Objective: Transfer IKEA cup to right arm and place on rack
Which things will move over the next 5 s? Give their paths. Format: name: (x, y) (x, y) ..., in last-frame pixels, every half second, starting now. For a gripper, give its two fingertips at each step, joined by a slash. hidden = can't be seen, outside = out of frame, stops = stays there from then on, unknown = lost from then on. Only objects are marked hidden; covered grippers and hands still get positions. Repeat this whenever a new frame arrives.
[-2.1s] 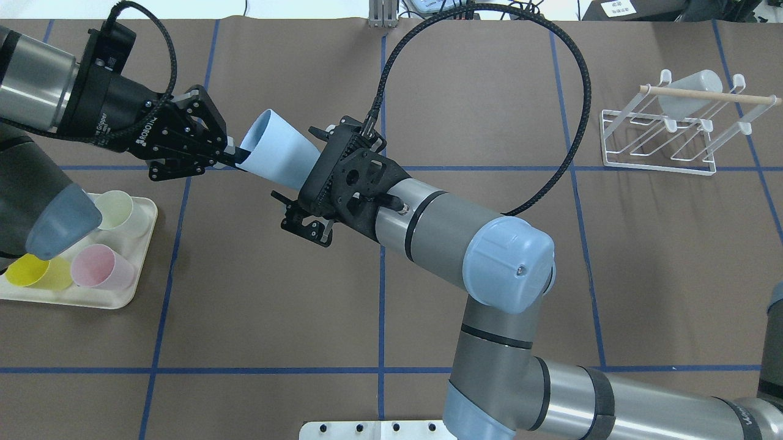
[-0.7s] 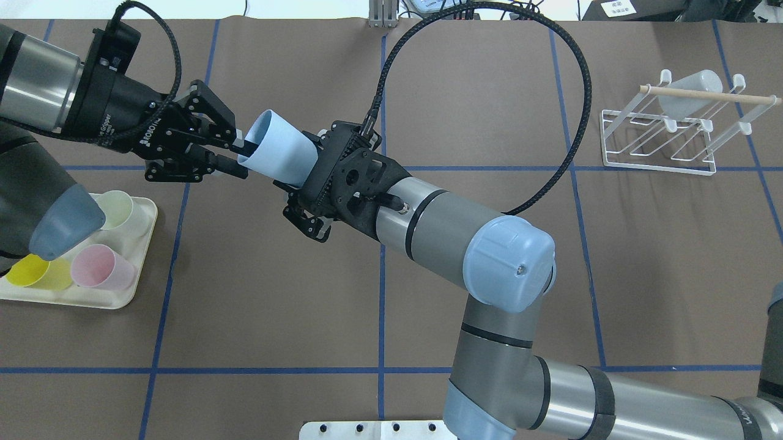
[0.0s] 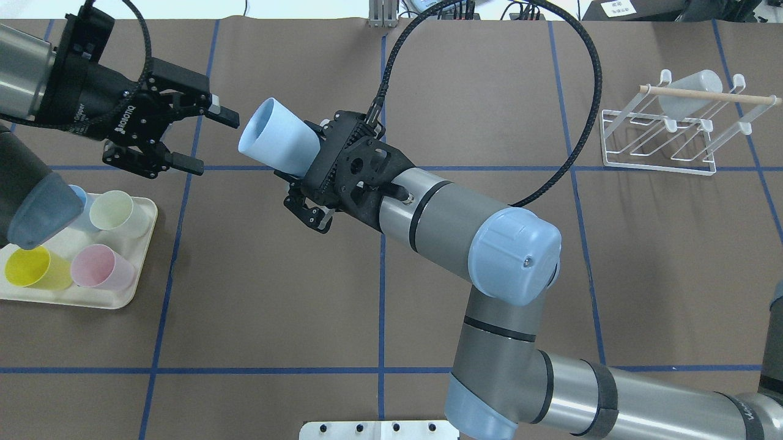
light blue cup: (281, 138) (311, 114) (359, 89) (465, 68) hidden hidden hidden (733, 83) (728, 84) (732, 83) (738, 81)
robot's left gripper: (204, 166)/(236, 123) (128, 150)/(157, 121) (61, 147)/(93, 134) (10, 151)/(47, 152) outside/(9, 155) outside outside stops
robot's right gripper: (281, 171)/(306, 129) (310, 147)/(335, 107) (384, 124)/(410, 83) (496, 103)/(516, 57) (615, 85)/(620, 35) (704, 77)/(689, 32) (749, 101)/(724, 63) (739, 105)/(713, 72) (736, 101)/(710, 72) (745, 95)/(719, 68) (751, 97)/(725, 70)

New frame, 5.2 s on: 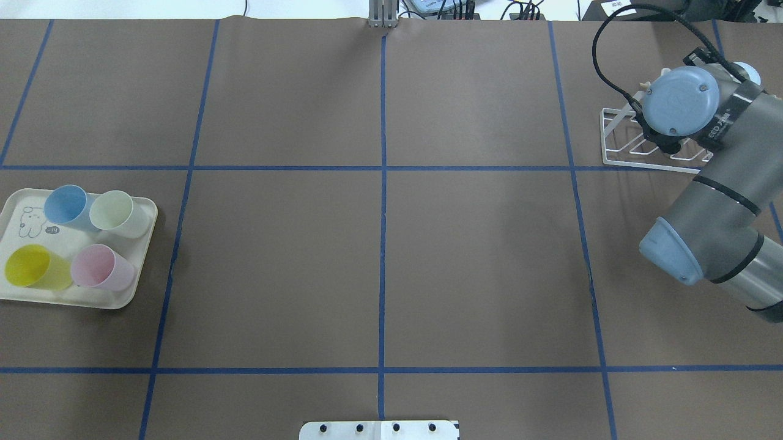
light blue cup: (740, 81) (743, 90) hidden hidden hidden hidden hidden (692, 133) stops
robot's left gripper: outside outside outside outside outside outside outside outside outside outside outside/(24, 172)
robot's right gripper: (755, 101)/(728, 73) (755, 107)/(729, 80) (749, 110)/(723, 83) (749, 123)/(723, 95) (749, 124)/(722, 97) (748, 128)/(716, 95) (745, 127)/(709, 88) (702, 123)/(682, 74) (598, 143)/(614, 88) (476, 162)/(515, 119) (421, 172)/(468, 137)

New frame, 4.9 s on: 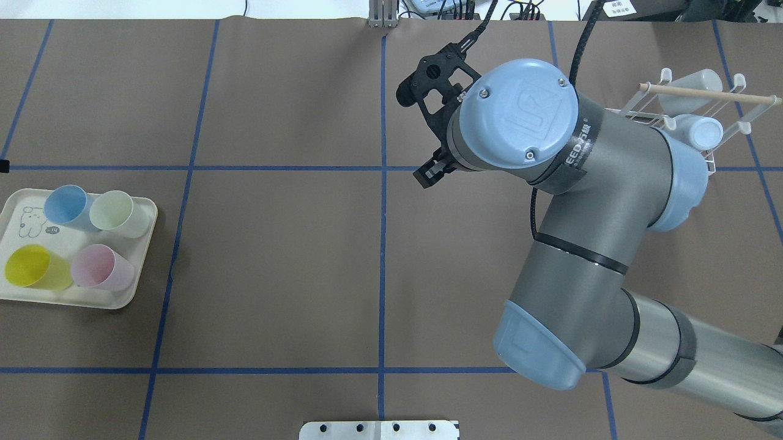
light blue cup: (73, 208) (73, 208) (73, 208) (73, 208) (73, 208) (75, 206) (74, 197) (70, 181) (73, 162) (119, 134) (156, 111)
robot's left gripper: outside/(15, 169) (14, 183)/(55, 186) (37, 193)/(65, 196) (45, 196)/(62, 198) (49, 198)/(58, 199) (50, 198)/(56, 199) (52, 197)/(53, 197) (31, 177)/(33, 177) (42, 158)/(43, 158) (87, 137)/(87, 136) (130, 93)/(131, 93)
robot's right gripper: (427, 170)/(474, 134) (408, 178)/(457, 145) (407, 178)/(456, 147) (408, 178)/(457, 147) (409, 177)/(458, 146) (410, 177)/(459, 146) (411, 177)/(459, 146) (410, 173)/(458, 142) (395, 156)/(442, 124) (376, 133)/(418, 99) (338, 119)/(376, 87)

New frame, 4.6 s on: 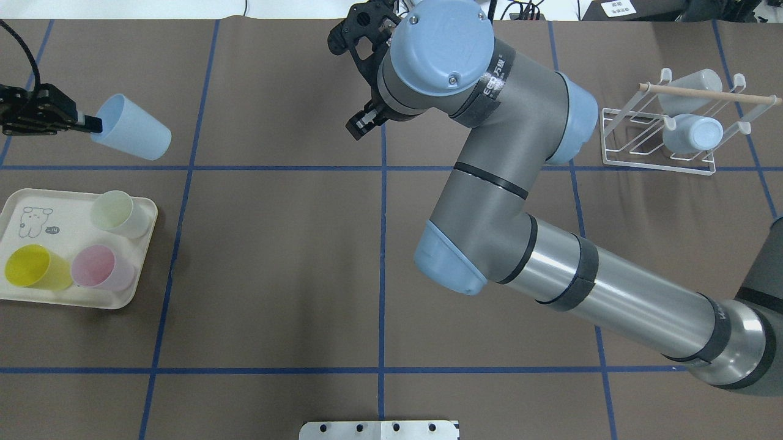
light blue cup: (131, 127) (164, 106) (197, 84) (230, 63) (240, 72) (246, 80) (252, 88) (257, 95) (260, 100) (262, 102) (265, 104)
robot's left gripper: (97, 128)/(98, 128) (142, 81)/(143, 80) (180, 63)/(181, 62) (197, 72)/(198, 71) (202, 80)/(203, 78) (215, 96)/(216, 95) (216, 98)/(217, 97) (219, 102)/(220, 100) (223, 106)/(223, 105) (225, 109)/(226, 108) (230, 111)/(231, 110)
robot's right gripper: (367, 126)/(406, 93) (327, 124)/(364, 89) (295, 146)/(326, 103) (291, 155)/(317, 106) (278, 159)/(304, 107) (271, 156)/(298, 103) (270, 155)/(297, 101) (269, 155)/(296, 99) stops

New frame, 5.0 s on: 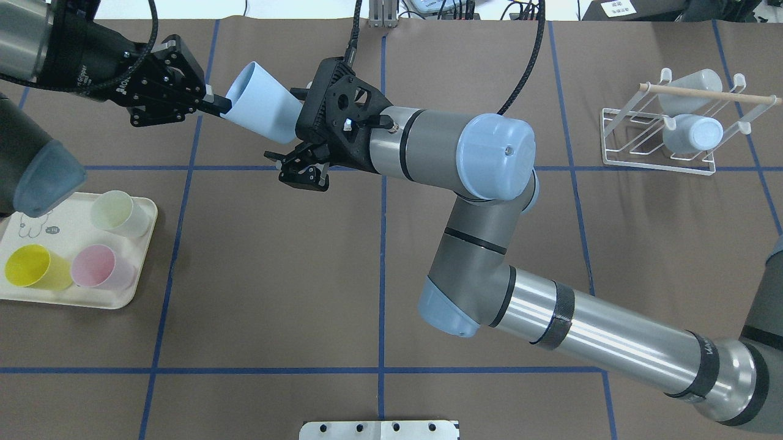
light blue cup: (266, 104) (268, 106) (269, 108) (270, 108) (272, 102) (288, 80) (353, 54) (441, 26) (528, 6) (609, 28) (677, 56)
robot's left gripper: (230, 111)/(231, 110) (231, 112)/(232, 110) (233, 113)/(234, 112) (236, 112)/(238, 110) (209, 119)/(237, 84) (162, 107)/(191, 72) (93, 99)/(124, 77) (46, 110)/(82, 101) (35, 117)/(71, 109) stops
robot's right gripper: (269, 154)/(292, 98) (268, 150)/(288, 100) (269, 146)/(286, 104) (272, 144)/(289, 103) (274, 141)/(291, 99) (301, 107)/(320, 68) (360, 68)/(381, 30) (454, 36)/outside (558, 16)/outside (654, 30)/outside (725, 66)/(713, 27)

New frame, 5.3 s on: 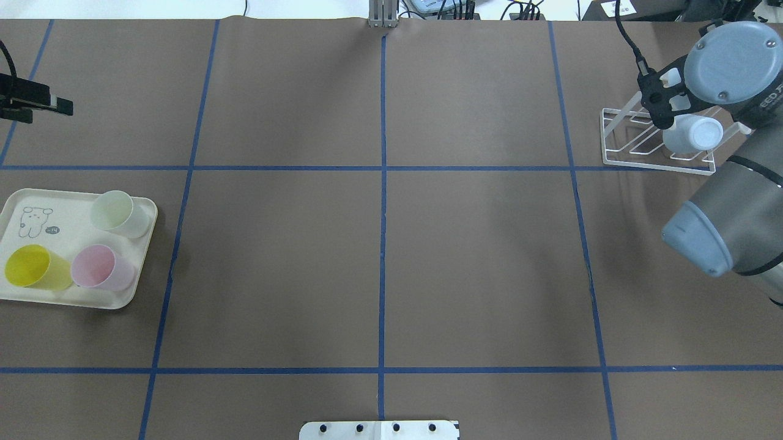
light blue cup: (681, 88) (703, 92) (713, 97) (706, 103) (701, 110) hidden hidden hidden hidden hidden hidden
robot's left gripper: (33, 116)/(70, 109) (34, 117)/(71, 110) (34, 117)/(71, 110) (34, 117)/(71, 110) (34, 117)/(71, 110) (33, 117)/(71, 110) (33, 117)/(70, 110) (27, 122)/(65, 115) (20, 128)/(58, 122) (29, 153)/(70, 149) (51, 181)/(94, 181)
robot's right gripper: (733, 92)/(719, 56) (733, 106)/(713, 74) (729, 112)/(705, 82) (724, 118)/(700, 89) (716, 123)/(692, 95) (716, 129)/(690, 98) (715, 132)/(682, 93) (677, 113)/(648, 70) (619, 119)/(609, 67) (537, 128)/(558, 74) (456, 128)/(494, 82)

